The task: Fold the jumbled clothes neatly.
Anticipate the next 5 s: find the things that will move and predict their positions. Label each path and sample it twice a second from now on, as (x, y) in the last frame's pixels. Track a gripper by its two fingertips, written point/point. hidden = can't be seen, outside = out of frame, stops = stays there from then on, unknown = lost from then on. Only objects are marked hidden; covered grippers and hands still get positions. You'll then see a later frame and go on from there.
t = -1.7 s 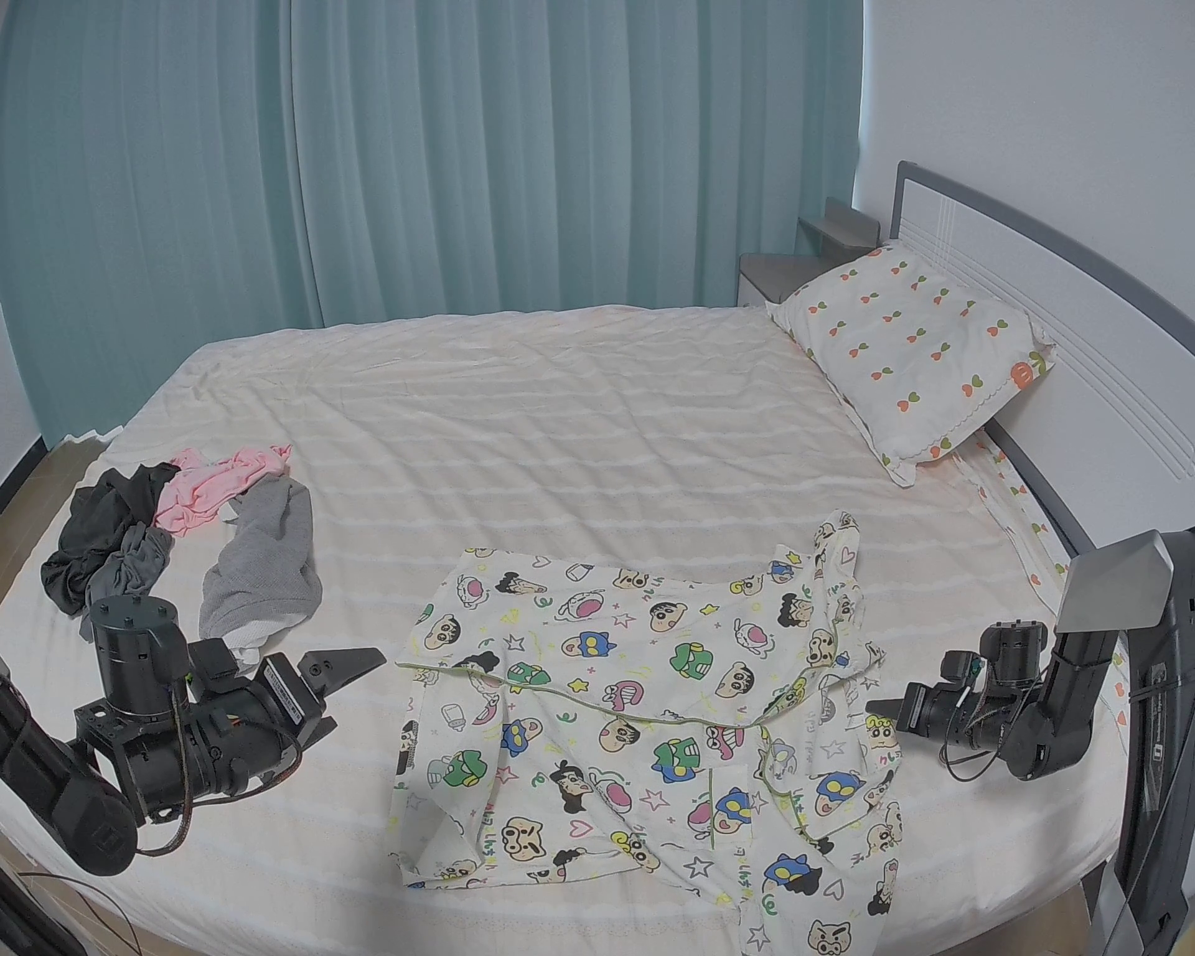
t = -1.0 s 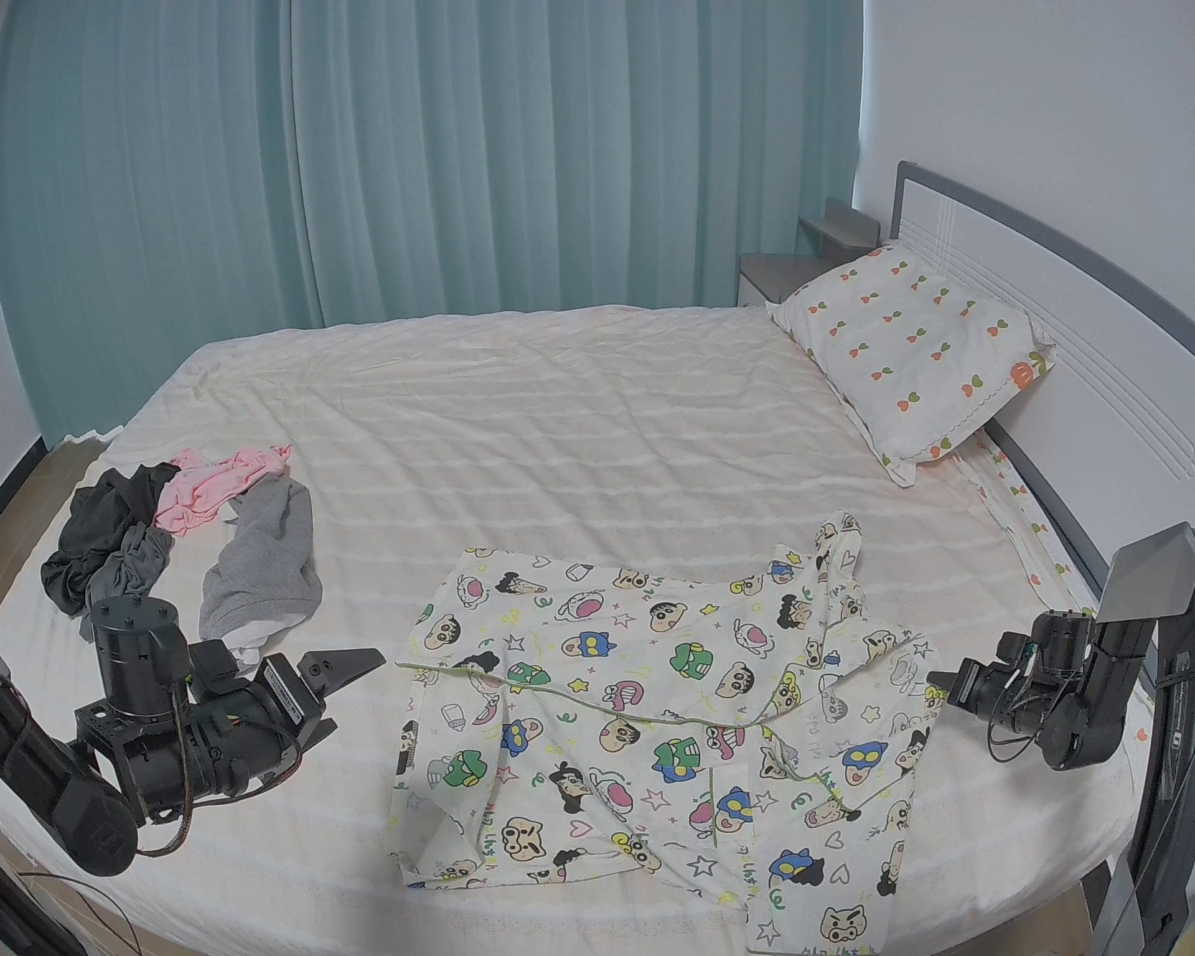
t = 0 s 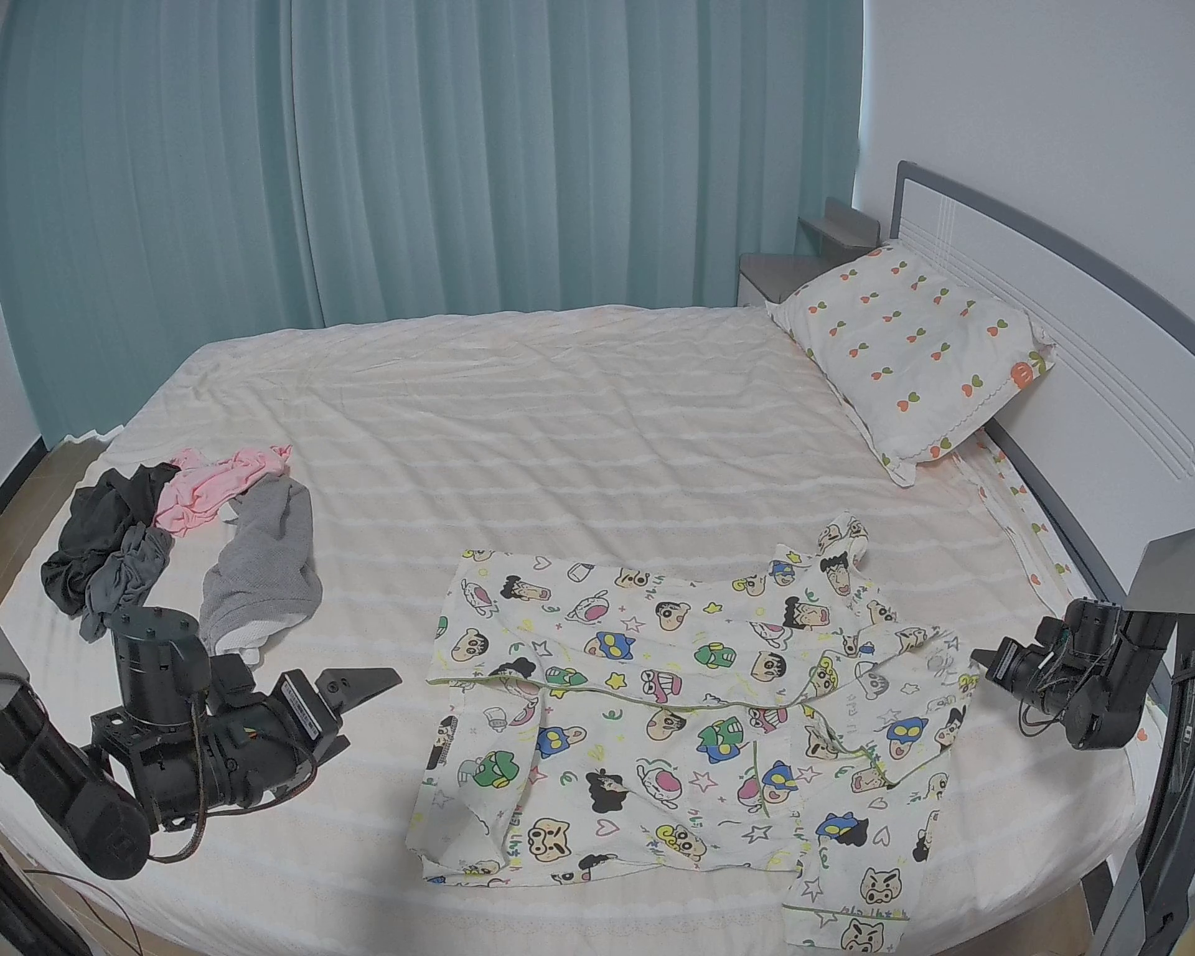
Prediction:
robot's left gripper: (350, 744)/(399, 684) (391, 796)/(450, 744) (421, 818)/(491, 773) (448, 817)/(520, 771) (460, 797)/(532, 754) (461, 804)/(534, 767) (464, 761)/(467, 760) (424, 692)/(426, 690) (413, 697)/(416, 695) (363, 726)/(423, 680) (397, 781)/(445, 725)
robot's right gripper: (973, 651)/(983, 658) (948, 614)/(993, 637) (868, 642)/(916, 661) (845, 660)/(893, 679) (845, 660)/(893, 678) (845, 660)/(894, 678) (845, 661)/(894, 679) (843, 667)/(892, 685) (841, 671)/(890, 689) (838, 685)/(888, 702) (833, 728)/(885, 743)

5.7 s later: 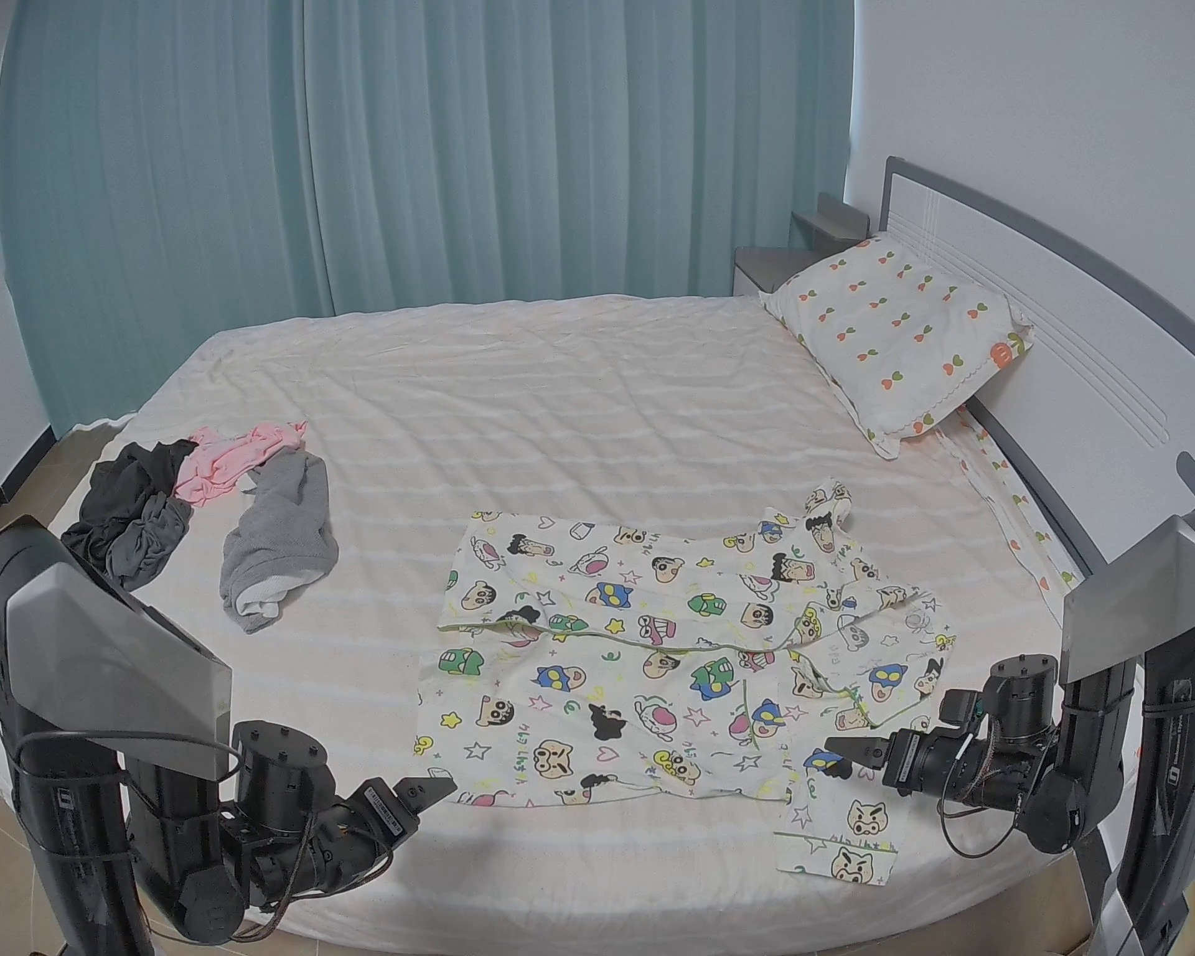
robot's left gripper: (394, 833)/(451, 783) (397, 766)/(464, 726) (401, 773)/(470, 739) (409, 763)/(482, 736) (442, 753)/(445, 752) (413, 778)/(417, 777) (410, 780)/(414, 779) (411, 780)/(414, 779) (411, 796)/(414, 795) (404, 820)/(408, 820) (397, 848)/(400, 848)
robot's right gripper: (829, 741)/(883, 754) (828, 735)/(881, 748) (827, 735)/(880, 748) (825, 736)/(878, 748) (831, 736)/(885, 747) (851, 771)/(909, 771) (825, 816)/(882, 809) (848, 812)/(851, 811) (874, 820)/(876, 820) (889, 836)/(892, 835) (903, 858)/(905, 856)

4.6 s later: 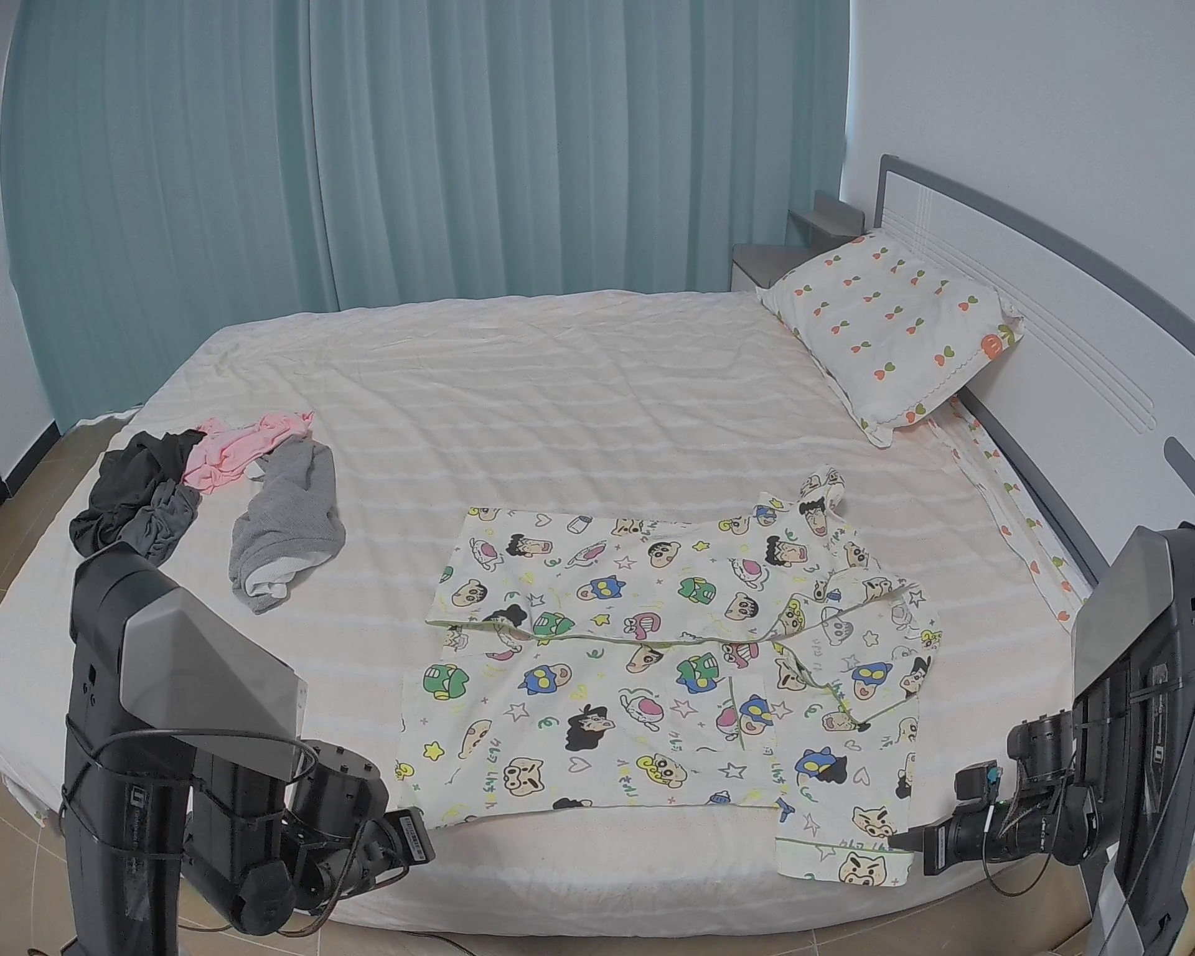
white cartoon-print pajama shirt: (672, 670) (670, 682) (669, 687) (668, 688) (668, 687) (669, 710) (670, 749) (670, 782) stops
robot's left gripper: (404, 827)/(407, 827) (396, 850)/(400, 850) (393, 857)/(397, 857) (366, 856)/(424, 856) (348, 818)/(433, 811) (365, 749)/(433, 709) (374, 752)/(442, 713) (392, 757)/(457, 716) (398, 758)/(463, 716) stops
robot's right gripper: (892, 844)/(895, 843) (905, 857)/(907, 856) (911, 865)/(913, 863) (909, 869)/(923, 858) (905, 856)/(962, 813) (909, 799)/(963, 759) (903, 776)/(955, 746) (887, 784)/(940, 753) (883, 693)/(934, 696) (877, 613)/(922, 638) (862, 529)/(909, 566)

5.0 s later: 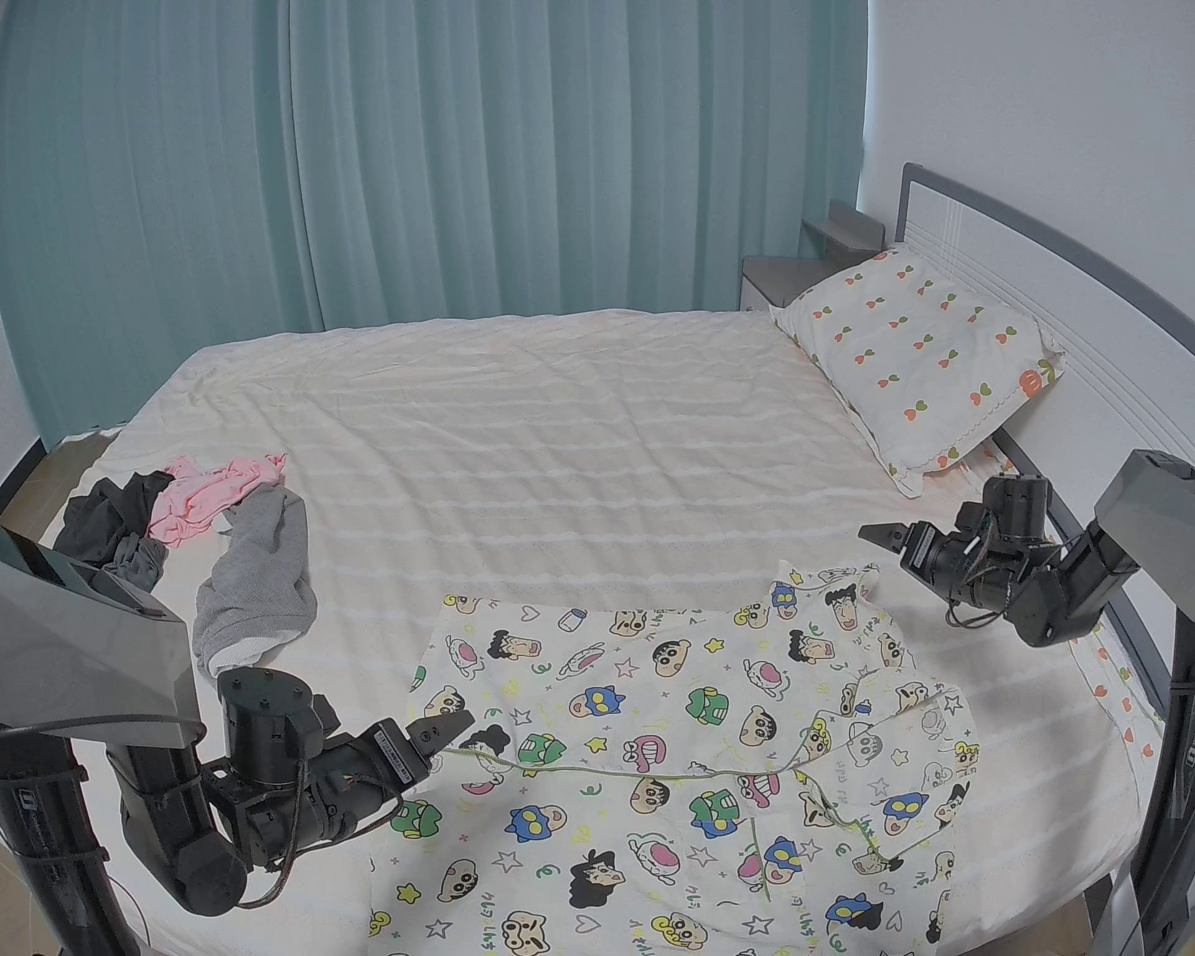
white cartoon-print pajama shirt: (672, 790) (672, 790) (672, 789) (672, 787) (672, 786) (672, 786) (672, 776) (671, 728) (670, 695) (670, 693) (669, 672)
robot's left gripper: (402, 762)/(466, 719) (404, 771)/(470, 729) (405, 775)/(470, 734) (404, 776)/(470, 735) (404, 776)/(470, 735) (405, 776)/(470, 735) (406, 780)/(472, 740) (412, 800)/(483, 767) (387, 850)/(471, 839) stops
robot's right gripper: (862, 529)/(909, 566) (846, 548)/(897, 583) (852, 565)/(859, 569) (860, 510)/(863, 513) (846, 516)/(884, 542) (876, 532)/(923, 568) (889, 577)/(938, 615) (876, 697)/(921, 727) (853, 768)/(902, 789) stops

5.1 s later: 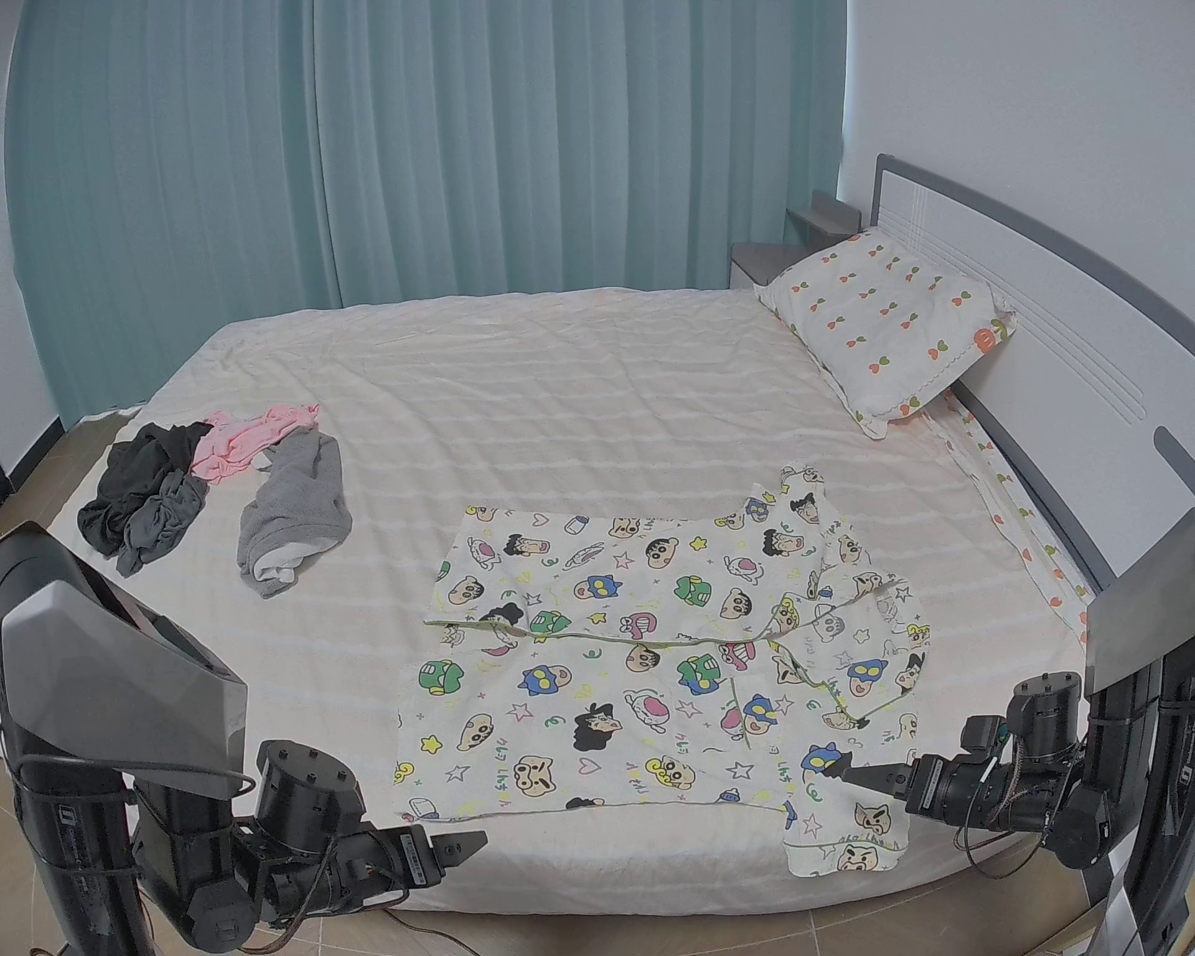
robot's left gripper: (395, 841)/(477, 826) (391, 808)/(471, 784) (401, 801)/(482, 783) (398, 791)/(480, 776) (421, 790)/(464, 782) (433, 791)/(438, 790) (415, 805)/(420, 804) (394, 788)/(475, 771) (428, 785)/(509, 772) (425, 785)/(470, 778) (420, 790)/(424, 790)

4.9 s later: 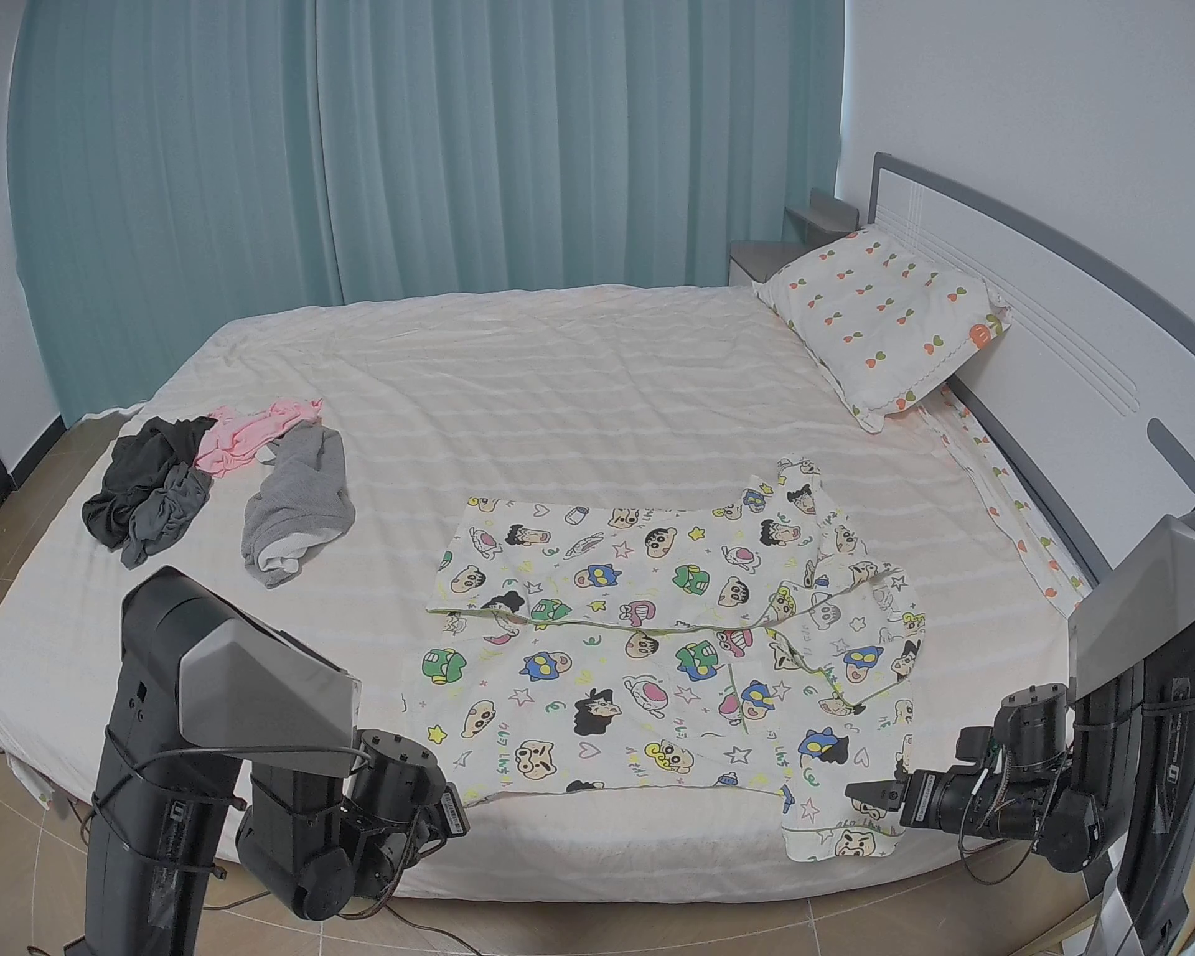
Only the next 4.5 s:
robot's left gripper: (425, 791)/(428, 790) (411, 776)/(414, 775) (411, 771)/(414, 770) (413, 771)/(416, 770) (414, 773)/(417, 772) (414, 781)/(418, 780) (404, 780)/(407, 779) (380, 782)/(448, 762) (399, 769)/(474, 754) (436, 764)/(497, 754)
robot's right gripper: (850, 789)/(909, 798) (863, 802)/(924, 804) (866, 783)/(921, 784) (849, 786)/(900, 781) (836, 785)/(875, 779) (856, 799)/(859, 799) (867, 818)/(870, 817) stops

